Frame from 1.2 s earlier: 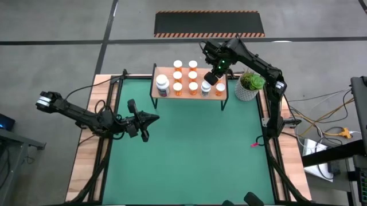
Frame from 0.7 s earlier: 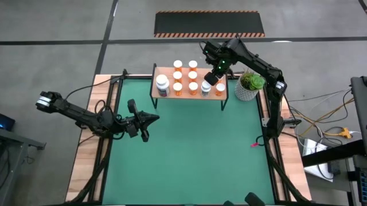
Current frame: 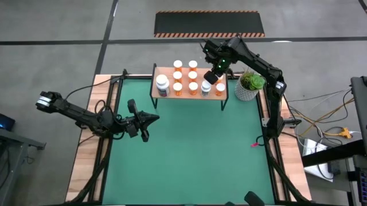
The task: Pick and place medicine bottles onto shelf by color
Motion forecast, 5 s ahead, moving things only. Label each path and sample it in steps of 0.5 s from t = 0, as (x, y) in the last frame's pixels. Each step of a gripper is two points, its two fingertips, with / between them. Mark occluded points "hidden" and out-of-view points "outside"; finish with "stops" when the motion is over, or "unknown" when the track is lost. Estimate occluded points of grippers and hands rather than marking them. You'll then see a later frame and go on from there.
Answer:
robot's left gripper: (159, 117)/(159, 117) (159, 117)/(159, 117) (159, 117)/(159, 117) (159, 117)/(159, 117) (159, 117)/(159, 117) (159, 117)/(159, 117) (159, 119)/(159, 119) (153, 122)/(153, 122) (149, 123)/(149, 123) (145, 123)/(145, 123) (145, 123)/(145, 123)
robot's right gripper: (216, 75)/(216, 75) (211, 72)/(211, 72) (212, 75)/(212, 75) (213, 75)/(213, 75) (206, 74)/(206, 74) (198, 109)/(198, 109) (208, 125)/(208, 125) (220, 132)/(220, 132) (229, 130)/(229, 130) (237, 125)/(237, 125) (239, 108)/(240, 108)

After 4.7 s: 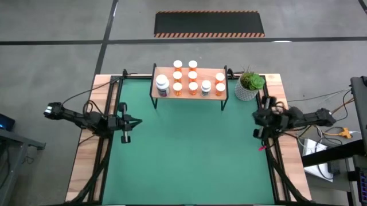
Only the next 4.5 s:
robot's left gripper: (144, 122)/(144, 122) (146, 123)/(146, 123) (147, 125)/(147, 125) (149, 126)/(149, 126) (150, 127)/(150, 127) (151, 129)/(151, 129) (152, 130)/(152, 130) (153, 133)/(153, 133) (153, 134)/(153, 134) (151, 135)/(151, 135)
robot's right gripper: (243, 119)/(243, 119) (234, 111)/(234, 111) (231, 115)/(231, 115) (231, 113)/(231, 113) (230, 118)/(230, 118) stops

